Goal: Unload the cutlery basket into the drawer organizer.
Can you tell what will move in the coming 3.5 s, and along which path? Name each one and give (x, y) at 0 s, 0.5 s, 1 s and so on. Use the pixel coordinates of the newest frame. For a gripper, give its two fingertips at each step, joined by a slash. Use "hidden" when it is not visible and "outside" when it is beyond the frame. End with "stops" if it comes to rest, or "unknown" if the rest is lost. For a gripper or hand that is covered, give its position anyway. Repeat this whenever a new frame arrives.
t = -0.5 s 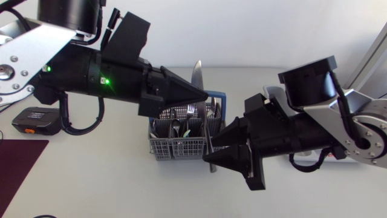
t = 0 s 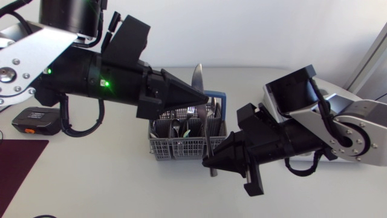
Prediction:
silver table knife: (205, 119) (224, 117) (242, 115) (290, 95) (327, 86) (346, 91) (338, 101) (331, 117)
robot's left gripper: (209, 100)/(209, 100) (201, 80)/(215, 90) (180, 38)/(200, 37) (156, 39)/(180, 44) (157, 74)/(180, 92) (161, 86)/(183, 107) (161, 93)/(182, 116) (161, 103)/(181, 130)
robot's right gripper: (202, 164)/(203, 163) (207, 167)/(208, 166) (223, 166)/(223, 165) (280, 126)/(281, 126) (325, 113)/(325, 113) (339, 116)/(340, 116) (334, 123)/(335, 123) (330, 122)/(339, 122)

